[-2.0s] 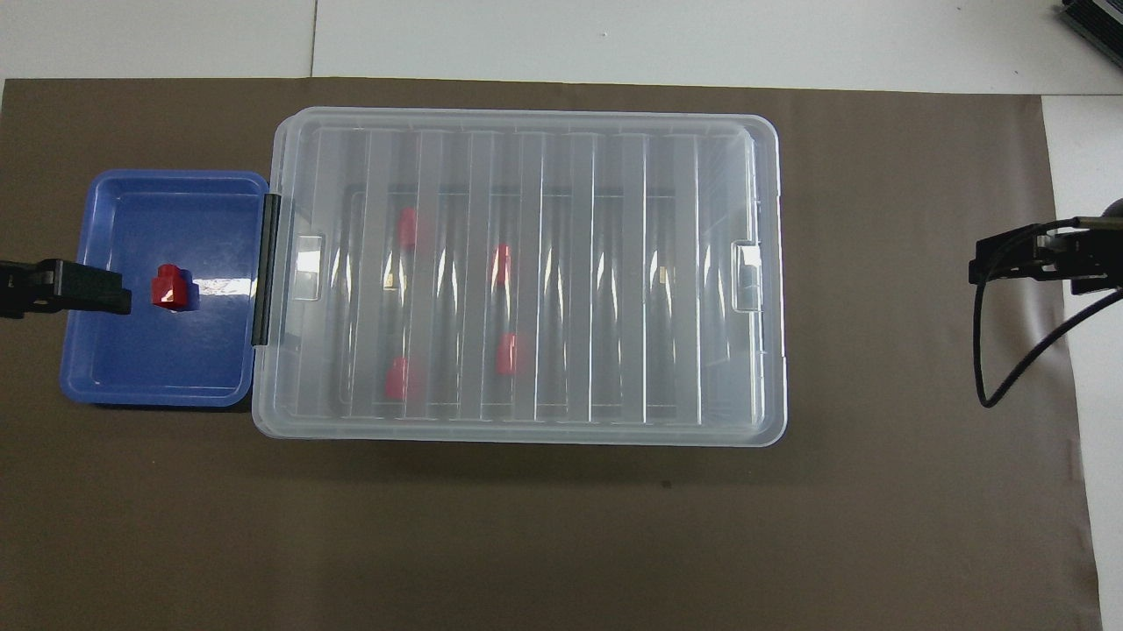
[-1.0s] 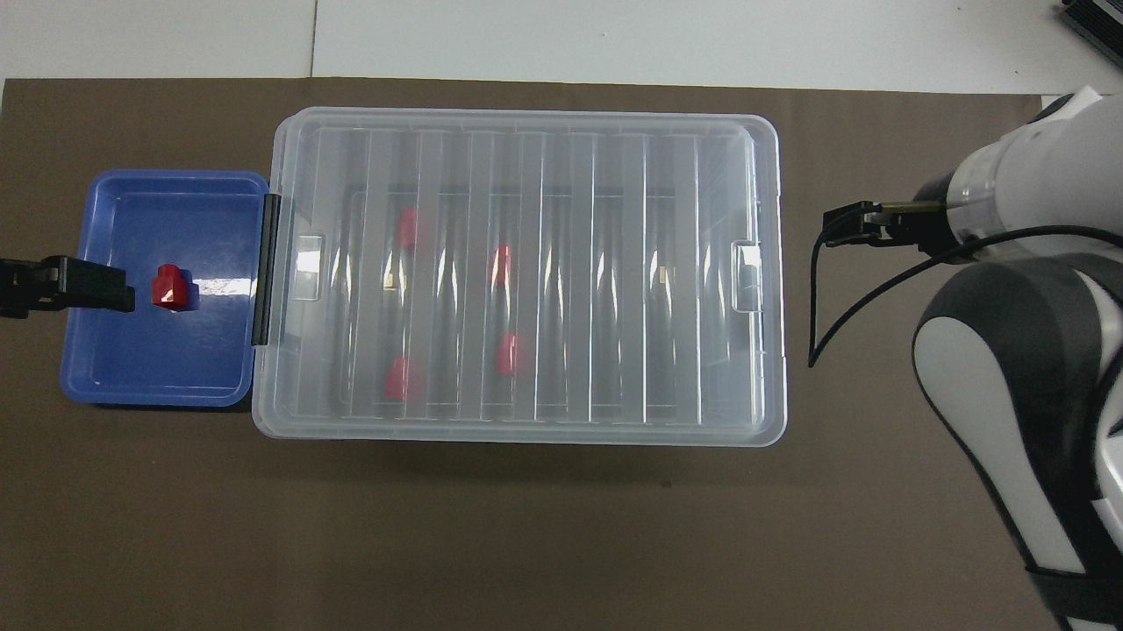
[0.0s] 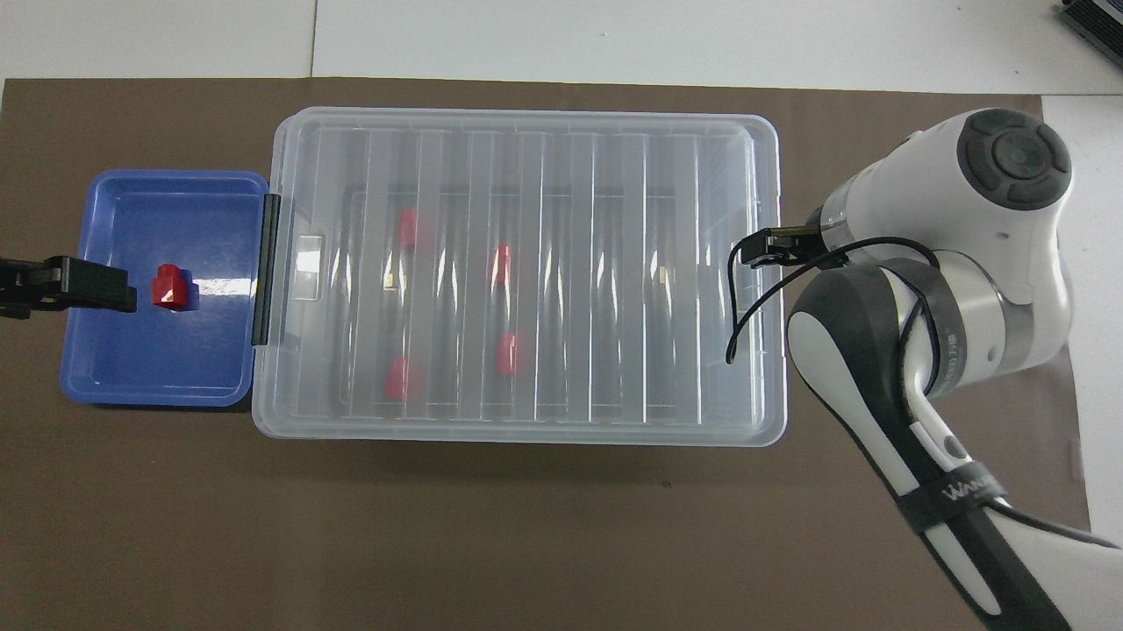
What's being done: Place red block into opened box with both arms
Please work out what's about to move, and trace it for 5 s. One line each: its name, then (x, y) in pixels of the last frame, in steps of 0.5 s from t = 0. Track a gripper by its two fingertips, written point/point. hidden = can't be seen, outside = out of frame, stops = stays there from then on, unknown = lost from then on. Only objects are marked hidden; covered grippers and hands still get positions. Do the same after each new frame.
clear ribbed plastic lid: (525, 275) (540, 275) (585, 273) (625, 273) (661, 274) (683, 275) (696, 277) stops
red block: (170, 287) (170, 287) (170, 287) (170, 287) (170, 287) (170, 287) (170, 287) (170, 287) (170, 287) (128, 273) (132, 245)
robot's left gripper: (123, 297)/(22, 305) (104, 279)/(5, 290) (116, 278)/(23, 289) (120, 277)/(40, 288) (144, 275)/(72, 285) (173, 273)/(108, 283) (189, 273)/(128, 282) (179, 275)/(148, 280) (175, 276)/(153, 279) (137, 258)/(111, 263) (139, 223)/(109, 234)
robot's right gripper: (830, 259)/(758, 258) (851, 256)/(777, 258) (899, 250)/(822, 250) (933, 250)/(855, 247) (972, 254)/(892, 250) (998, 259)/(916, 254) (1017, 262)/(933, 257) (1052, 266)/(960, 255) (1085, 285)/(987, 265) (1091, 309)/(992, 286) (1087, 311)/(989, 291)

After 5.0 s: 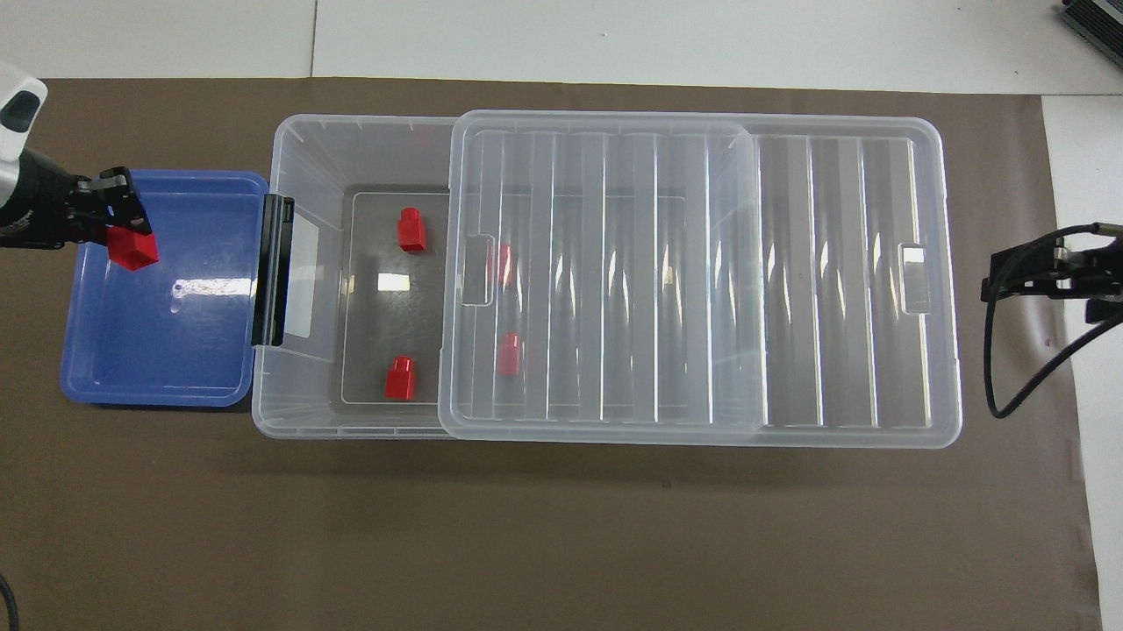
red block: (132, 245) (238, 221) (338, 242) (374, 292) (389, 305) (405, 308) stops
robot's left gripper: (138, 224)/(109, 235) (238, 196)/(214, 214) (339, 219)/(318, 235) (377, 269)/(354, 280) (397, 288)/(374, 295) (410, 291)/(388, 297) (412, 289)/(390, 294) (415, 292)/(391, 298) (432, 279)/(376, 302) (406, 256)/(343, 286) (348, 246)/(273, 280)

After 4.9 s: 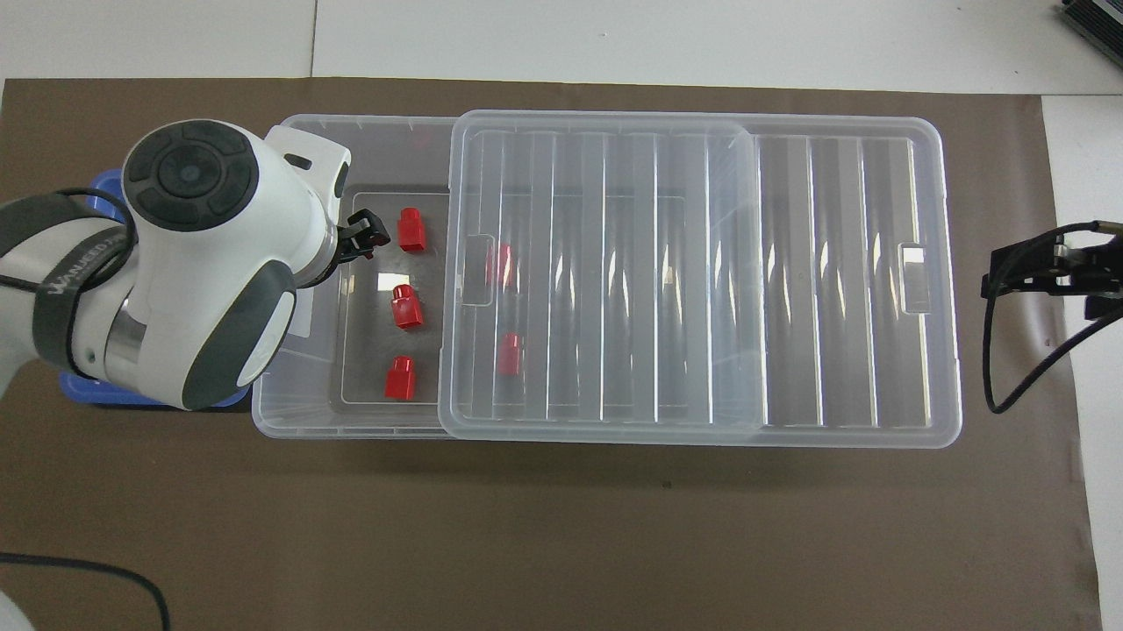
clear ribbed plastic lid: (698, 277) (698, 277) (698, 277) (698, 277) (698, 277) (695, 277) (676, 277) (634, 277) (587, 275) (557, 275) (541, 275)
robot's left gripper: (360, 248)/(288, 283) (194, 243)/(98, 269) (76, 273)/outside (74, 277)/outside (74, 277)/outside (75, 277)/outside (75, 277)/outside (71, 278)/outside (71, 278)/outside (71, 278)/outside (89, 276)/outside
robot's right gripper: (1087, 307)/(990, 287) (1084, 301)/(988, 287) (1087, 308)/(993, 296) (1060, 287)/(1038, 287) (1024, 247)/(1023, 248) (969, 240)/(968, 240) (931, 235)/(930, 235) (888, 235)/(887, 235) (843, 235)/(842, 235) (810, 236)/(810, 236) (798, 237)/(798, 237)

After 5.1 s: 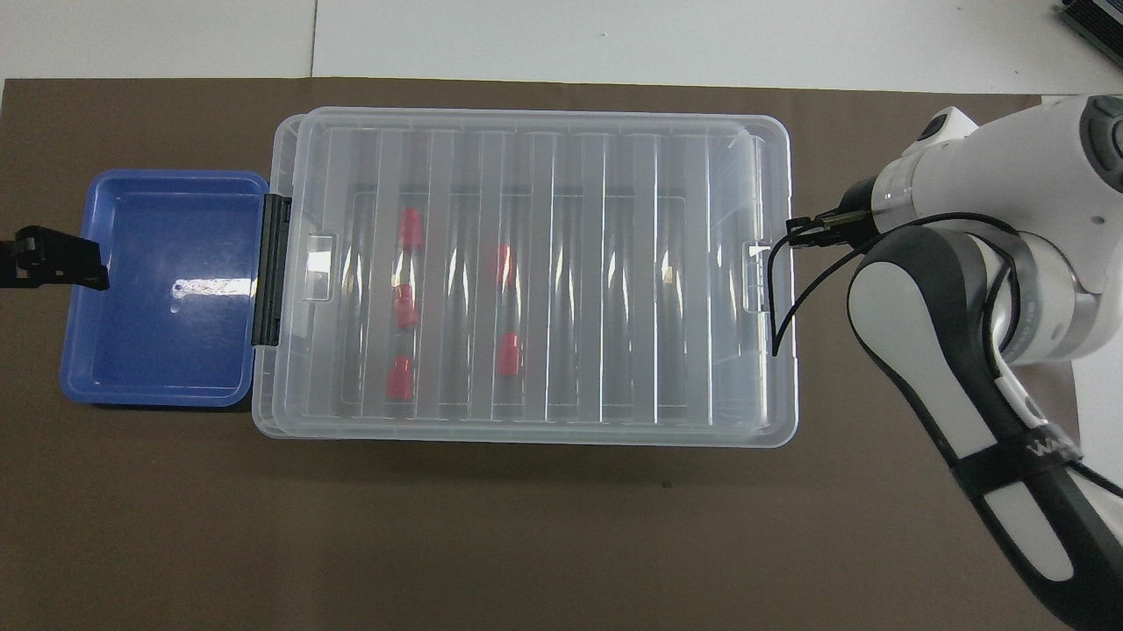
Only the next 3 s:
robot's right gripper: (796, 238)/(796, 238) (790, 242)/(790, 242) (861, 229)/(836, 232) (993, 253)/(903, 249) (1077, 307)/(977, 294) (1064, 309)/(967, 297) (1051, 311)/(957, 298)

